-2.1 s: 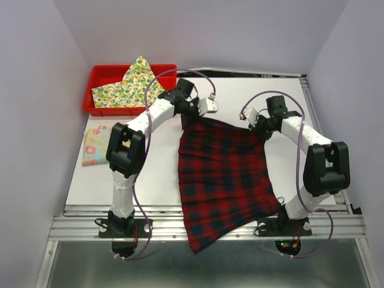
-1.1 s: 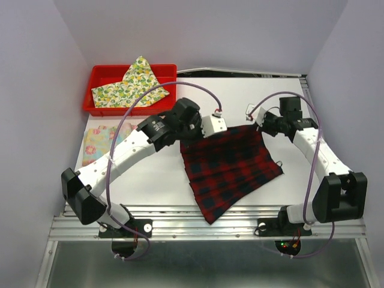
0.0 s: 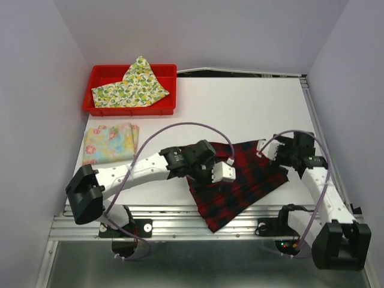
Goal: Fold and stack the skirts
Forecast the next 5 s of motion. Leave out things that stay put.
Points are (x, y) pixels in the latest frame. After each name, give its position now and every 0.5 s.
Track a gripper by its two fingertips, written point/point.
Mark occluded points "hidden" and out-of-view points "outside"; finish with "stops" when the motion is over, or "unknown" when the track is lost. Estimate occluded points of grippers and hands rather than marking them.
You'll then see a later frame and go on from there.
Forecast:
red and navy plaid skirt: (231, 178) (229, 172) (225, 154) (223, 141) (223, 141) (224, 141) (224, 142) (224, 142) (223, 141) stops
robot's left gripper: (209, 182)/(209, 197) (204, 175)/(207, 182) (205, 124)/(209, 131) (185, 102)/(193, 106) (189, 144)/(191, 144) (196, 149)/(198, 149) stops
robot's right gripper: (275, 163)/(281, 143) (266, 126)/(272, 114) (253, 156)/(256, 148) (235, 161)/(244, 155) (218, 130)/(229, 126) (207, 144)/(219, 138) (207, 146)/(218, 141) (204, 144)/(215, 138) (210, 142)/(210, 142) (206, 136)/(206, 136) (200, 138)/(200, 138)

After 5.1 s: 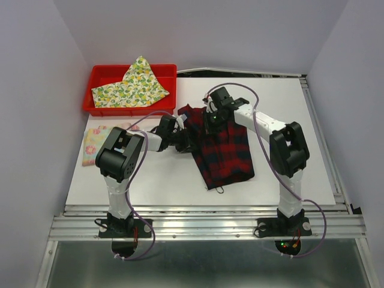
robot's left gripper: (198, 150)/(199, 149) (198, 150)/(199, 150) (201, 142)/(203, 142) (194, 143)/(197, 142) (201, 163)/(202, 162) (206, 163)/(206, 163) (206, 164)/(206, 164) (205, 163)/(205, 163) (192, 158)/(194, 157) (195, 159)/(195, 159) (197, 163)/(197, 163)
robot's right gripper: (201, 138)/(201, 138) (196, 143)/(205, 146) (213, 129)/(224, 126) (213, 151)/(221, 148) (204, 162)/(212, 157) (212, 165)/(214, 164) (210, 161)/(210, 161) (202, 164)/(202, 164) (204, 166)/(204, 166) (202, 164)/(202, 164) (197, 159)/(197, 159)

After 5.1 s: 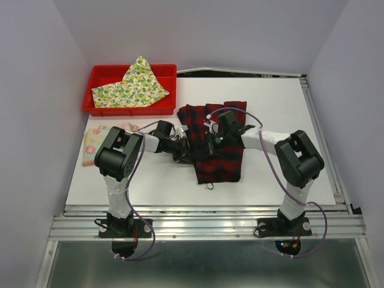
red and navy plaid skirt: (215, 140) (214, 141) (213, 142) (213, 143) (214, 140) (215, 138) (219, 140) (223, 143) stops
robot's left gripper: (197, 163)/(197, 163) (197, 163)/(197, 163) (181, 155)/(184, 154) (203, 165)/(203, 165) (204, 169)/(204, 169) (201, 171)/(201, 171) (201, 171)/(201, 171) (202, 139)/(204, 139) (216, 118)/(217, 118) (201, 127)/(203, 127) (175, 117)/(184, 137)
robot's right gripper: (197, 160)/(197, 160) (199, 168)/(199, 168) (198, 173)/(198, 173) (195, 173)/(196, 173) (195, 164)/(196, 165) (210, 149)/(214, 151) (222, 178)/(224, 179) (231, 186)/(235, 186) (228, 147)/(234, 144) (240, 144)/(247, 144) (227, 145)/(236, 142)

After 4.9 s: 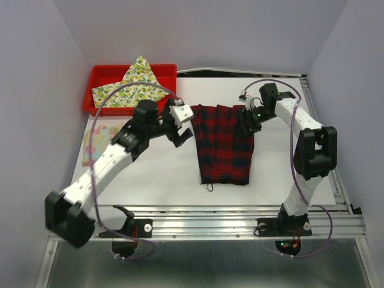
red and navy plaid skirt: (224, 142) (223, 142) (221, 144) (221, 145) (221, 145) (222, 153) (224, 164) (216, 170) (215, 169) (215, 165) (214, 164)
robot's left gripper: (183, 116)/(193, 134) (186, 163)/(182, 181) (206, 172)/(199, 188) (213, 165)/(209, 180) (213, 173)/(213, 173) (211, 186)/(211, 186) (214, 190)/(214, 190) (219, 165)/(219, 165) (215, 156)/(215, 156) (213, 146)/(213, 152) (199, 116)/(204, 124)
robot's right gripper: (233, 138)/(242, 137) (221, 169)/(229, 166) (218, 170)/(225, 169) (217, 170)/(223, 171) (216, 170)/(223, 171) (223, 122)/(234, 118) (221, 139)/(226, 137) (215, 158)/(218, 156) (214, 160)/(218, 157) (222, 120)/(234, 114) (234, 131)/(237, 129)

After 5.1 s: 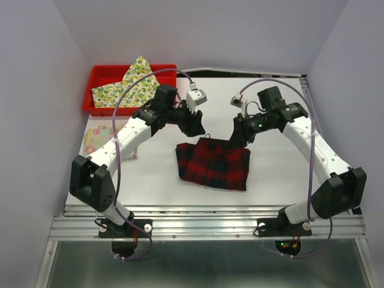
red and navy plaid skirt: (214, 164) (214, 164) (220, 155) (225, 147) (229, 142) (228, 142) (224, 142) (219, 141) (213, 139) (201, 138) (191, 141)
robot's left gripper: (201, 126)/(206, 133) (206, 147)/(211, 149) (205, 134)/(211, 136) (171, 109)/(187, 115) (160, 138)/(177, 136) (170, 152)/(184, 147) (189, 156)/(201, 153) (192, 153)/(204, 147) (197, 149)/(203, 145) (184, 146)/(185, 145) (170, 151)/(172, 150)
robot's right gripper: (227, 146)/(229, 143) (223, 159)/(226, 158) (227, 148)/(231, 148) (226, 119)/(239, 114) (196, 140)/(209, 132) (200, 141)/(201, 140) (193, 138)/(193, 138) (189, 138)/(189, 138) (188, 135)/(188, 135) (208, 107)/(224, 106) (217, 152)/(231, 158)

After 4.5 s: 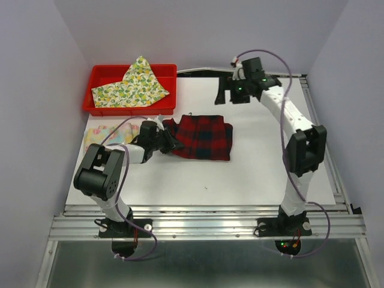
red and navy plaid skirt: (200, 137) (190, 141) (186, 136) (174, 129) (166, 131) (168, 137) (170, 136) (167, 133) (158, 130) (141, 135) (124, 139)
robot's left gripper: (182, 147)/(184, 146) (170, 151)/(172, 150) (167, 149)/(170, 148) (153, 138)/(156, 138) (145, 134)/(148, 135) (150, 143)/(153, 144) (151, 145)/(154, 146) (151, 142)/(153, 143) (141, 129)/(144, 130) (109, 123)/(112, 124) (93, 146)/(96, 147)
robot's right gripper: (214, 104)/(230, 103) (217, 154)/(230, 160) (205, 156)/(210, 158) (187, 140)/(187, 140) (182, 140)/(182, 140) (191, 144)/(206, 146) (181, 134)/(194, 137) (187, 136)/(187, 136) (177, 127)/(177, 127) (151, 119)/(151, 119) (136, 137)/(136, 137)

